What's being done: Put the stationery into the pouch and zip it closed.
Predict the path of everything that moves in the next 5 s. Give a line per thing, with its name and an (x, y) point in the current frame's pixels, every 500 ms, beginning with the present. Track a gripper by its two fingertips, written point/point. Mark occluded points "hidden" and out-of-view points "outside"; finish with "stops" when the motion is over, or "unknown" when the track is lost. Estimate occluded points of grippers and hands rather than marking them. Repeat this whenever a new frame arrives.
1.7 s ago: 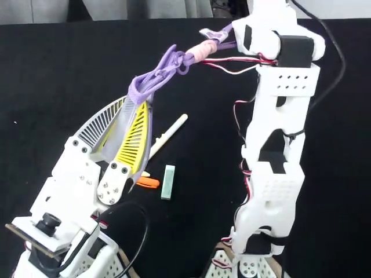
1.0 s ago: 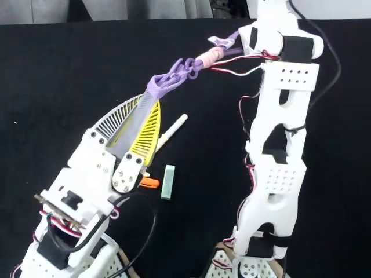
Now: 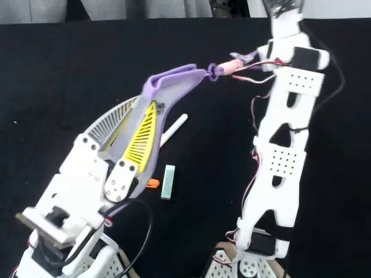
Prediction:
purple mesh zipper pouch: (148, 127) (146, 124) (170, 147) (249, 156) (282, 156) (278, 153) (276, 149) (278, 158) (273, 153) (271, 150) (271, 151)
white and green glue stick: hidden hidden (129, 132) (129, 132) (129, 132) (129, 132) (129, 132) (129, 132) (131, 131) (129, 132) (139, 123)
left gripper: (145, 95)/(154, 102) (126, 109)/(140, 116) (142, 126)/(165, 141) (149, 135)/(177, 154) (127, 133)/(153, 146) (111, 130)/(132, 135) (113, 127)/(132, 128) (117, 122)/(134, 118) (119, 119)/(133, 114) (120, 118)/(133, 115) (130, 107)/(147, 108)
right gripper: (268, 53)/(283, 55) (330, 21)/(345, 24) (363, 16)/(370, 20) (369, 20)/(370, 26) outside (324, 10)/(339, 7) (305, 7)/(320, 6) (304, 8)/(317, 6) (281, 7)/(294, 5) (274, 5)/(288, 2) (273, 6)/(286, 3)

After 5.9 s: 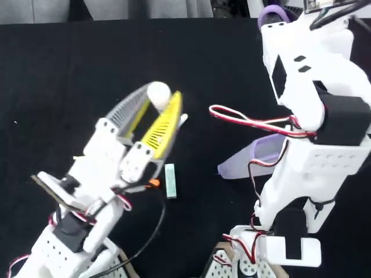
purple mesh zipper pouch: (270, 153) (263, 144) (245, 114) (242, 109) (249, 114) (252, 116) (251, 115) (250, 115) (260, 121) (271, 127) (275, 133)
white and green glue stick: (163, 103) (210, 146) (236, 140) (193, 98) (176, 79) (192, 79) (214, 80) (235, 81) (243, 88) (240, 97) (246, 104)
left gripper: (151, 83)/(179, 92) (211, 126)/(231, 146) (235, 126)/(259, 139) (183, 80)/(208, 89) (160, 57)/(183, 60) (176, 56)/(199, 56) (200, 56)/(223, 58) (223, 55)/(246, 59) (235, 63)/(259, 72) (233, 72)/(257, 85) (240, 83)/(264, 97)
right gripper: (271, 9)/(284, 6) (250, 9)/(263, 5) (251, 8)/(265, 6) (274, 30)/(290, 28) (285, 59)/(301, 59) (287, 78)/(302, 79) (290, 90)/(304, 91) (292, 102)/(306, 102) (286, 118)/(300, 119) (281, 127)/(296, 131) (281, 127)/(296, 131)

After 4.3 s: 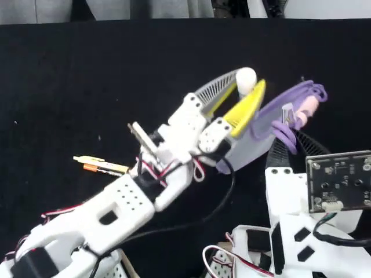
purple mesh zipper pouch: (268, 126) (273, 131) (286, 156) (271, 169) (235, 165) (199, 162) (185, 161) (186, 163) (186, 164) (190, 165) (195, 165)
white and green glue stick: (246, 93) (243, 101) (253, 109) (232, 111) (189, 111) (145, 110) (130, 111) (134, 112) (137, 114) (145, 116) (154, 119)
left gripper: (241, 69)/(264, 81) (237, 79)/(262, 92) (250, 89)/(273, 103) (226, 92)/(248, 104) (175, 92)/(198, 99) (125, 93)/(149, 94) (107, 94)/(131, 92) (110, 96)/(134, 94) (114, 98)/(137, 95) (124, 100)/(147, 99) (134, 101)/(159, 102)
right gripper: (281, 129)/(296, 129) (281, 127)/(296, 131) (281, 126)/(295, 129) (272, 115)/(286, 116) (257, 98)/(272, 97) (242, 80)/(258, 78) (243, 85)/(259, 82) (255, 105)/(270, 102) (266, 125)/(282, 122) (268, 129)/(284, 126) (268, 129)/(284, 127)

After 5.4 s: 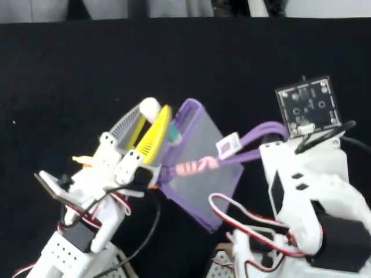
purple mesh zipper pouch: (198, 165) (210, 170) (214, 179) (219, 189) (223, 198) (223, 174) (213, 136) (223, 129) (235, 144) (240, 146) (248, 151)
white and green glue stick: (161, 121) (189, 137) (206, 147) (222, 158) (239, 169) (238, 162) (231, 149) (235, 145) (241, 152) (243, 154) (248, 154)
left gripper: (143, 103)/(168, 105) (181, 125)/(204, 131) (129, 108)/(155, 109) (78, 92)/(106, 87) (26, 76)/(57, 64) (15, 98)/(39, 81) (53, 112)/(72, 97) (100, 119)/(125, 115) (144, 134)/(162, 137) (152, 138)/(168, 147) (158, 141)/(170, 147)
right gripper: (268, 129)/(284, 127) (268, 139)/(283, 136) (269, 137)/(284, 135) (269, 136)/(285, 133) (270, 134)/(285, 131) (275, 86)/(291, 85) (293, 45)/(308, 45) (348, 52)/(362, 54) (368, 55)/(370, 61) (370, 55)/(370, 63) outside

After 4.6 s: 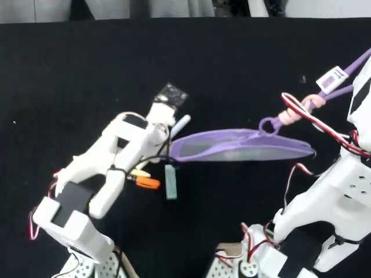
purple mesh zipper pouch: (241, 146) (249, 152) (281, 164) (274, 158) (250, 141) (239, 129) (239, 136) (243, 148) (240, 151) (241, 152) (242, 149)
white and green glue stick: (243, 155) (249, 153) (263, 161) hidden (246, 134) hidden hidden (238, 143) (238, 148) (237, 151) (234, 147)
cream white pen: (163, 142) (167, 141) (151, 128) (140, 116) (135, 112) (130, 110) (122, 108) (117, 105) (134, 104) (158, 108) (185, 128)
left gripper: (154, 139)/(169, 149) (159, 141)/(170, 147) (144, 134)/(155, 138) (132, 127)/(146, 129) (127, 122)/(142, 124) (123, 120)/(137, 122) (116, 117)/(131, 118) (112, 113)/(127, 113) (133, 115)/(150, 116) (157, 118)/(175, 120) (178, 124)/(194, 128)
right gripper: (370, 55)/(370, 64) outside (354, 3)/(368, 3) (314, 1)/(333, 1) outside outside outside (317, 11)/(329, 0) (322, 6)/(337, 0) (325, 3)/(343, 0) (326, 2)/(344, 0)

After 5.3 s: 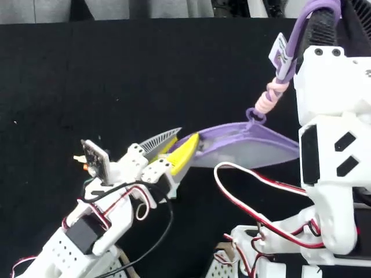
cream white pen: (194, 149) (194, 154) (194, 158) stops
yellow pen: (112, 166) (112, 166) (112, 166) (112, 166) (112, 165) (111, 157) (101, 157) (141, 153) (188, 153) (203, 167) (203, 167)
orange and black marker: (122, 175) (122, 175) (122, 175) (122, 176) (121, 176) (120, 171) (107, 172) (124, 140) (144, 107) (140, 111) (137, 120)
left gripper: (181, 128)/(198, 133) (106, 105)/(123, 101) (51, 95)/(68, 83) (78, 134)/(90, 127) (100, 155)/(91, 173) (101, 146)/(94, 163) (98, 148)/(89, 161) (110, 112)/(110, 116) (121, 71)/(131, 66) (110, 71)/(124, 64) (104, 85)/(122, 78)

